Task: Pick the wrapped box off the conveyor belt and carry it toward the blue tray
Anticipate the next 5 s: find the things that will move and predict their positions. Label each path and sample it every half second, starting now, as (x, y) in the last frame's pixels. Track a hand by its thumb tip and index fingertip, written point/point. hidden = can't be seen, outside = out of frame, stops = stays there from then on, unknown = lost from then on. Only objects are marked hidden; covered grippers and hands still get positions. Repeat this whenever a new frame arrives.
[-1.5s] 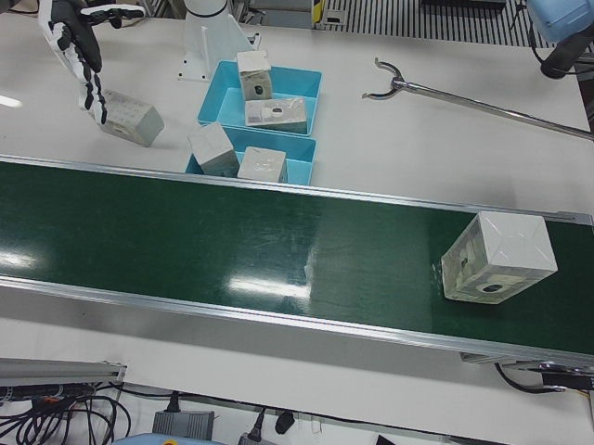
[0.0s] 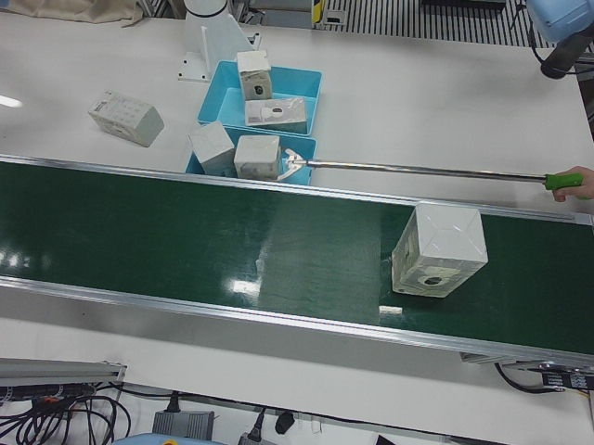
large wrapped white box: (438, 249) (417, 247) (396, 245) (377, 243) (361, 241) (343, 239) (324, 237) (306, 235) (284, 233) (261, 230) (240, 227)
small wrapped white box: (257, 158) (372, 177) (487, 197) (556, 209) hidden hidden hidden hidden hidden hidden hidden
small wrapped white box: (214, 152) (214, 152) (214, 152) (213, 152) (211, 151) (309, 167) (431, 188) (554, 208) hidden hidden hidden
small wrapped white box: (254, 76) (254, 76) (254, 76) (254, 76) (254, 76) (254, 76) (254, 76) (254, 76) (372, 118) (519, 171) hidden
metal reacher tool with green handle: (427, 172) (438, 156) (450, 141) (437, 135) (388, 144) (397, 129) (420, 108) (443, 87) (492, 94) (548, 108) (538, 107)
human hand on the left: (557, 174)/(555, 195) (570, 157)/(567, 176) (584, 140)/(579, 157) (572, 132)/(568, 149) (523, 136)/(524, 156) (530, 126)/(526, 147) (552, 112)/(540, 134) (573, 97)/(554, 121) outside outside outside

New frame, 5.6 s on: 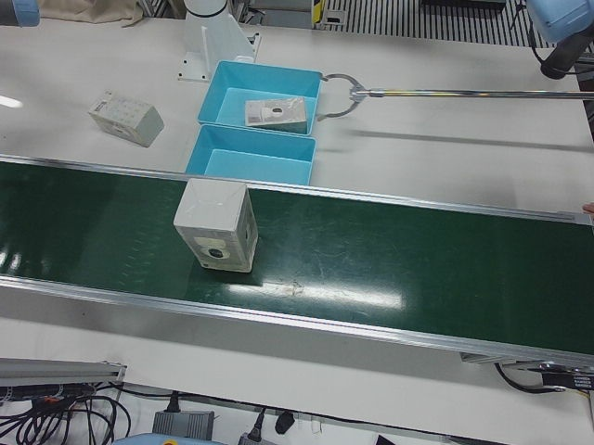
large wrapped white box: (217, 224) (197, 222) (180, 220) (164, 218) (147, 216) (131, 215) (115, 213) (90, 210) (72, 208) (57, 206) (45, 205)
small wrapped white box: (276, 115) (265, 111) (343, 135) (443, 165) (543, 195) (563, 201) (563, 201) (563, 201) (565, 195) (569, 190) (575, 187)
metal reacher tool with green handle: (473, 94) (437, 91) (449, 98) (474, 108) (498, 118) (502, 124) (501, 128) stops
human hand on the right: (591, 203)/(583, 208) (591, 203)/(584, 208) outside outside outside outside outside outside outside (590, 181)/(570, 164) outside

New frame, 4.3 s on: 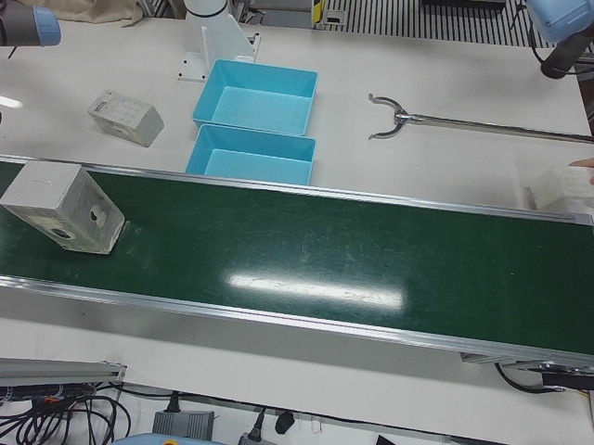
large wrapped white box: (62, 207) (50, 205) (38, 204) (25, 202) (10, 200) (6, 192) (9, 180) (18, 163) (35, 143) (86, 106) (137, 69)
large wrapped white box: hidden hidden hidden hidden hidden hidden hidden hidden (590, 280) (581, 275) (572, 270)
small wrapped white box: (566, 191) (573, 188) (579, 185) stops
five-fingered robot hand: outside outside (13, 133)/(17, 155) (14, 133)/(17, 155) (15, 133)/(18, 155) (14, 132)/(12, 190) (17, 129)/(11, 210) (25, 122)/(19, 194) (41, 109)/(39, 173) (88, 71)/(102, 132) (135, 33)/(165, 91)

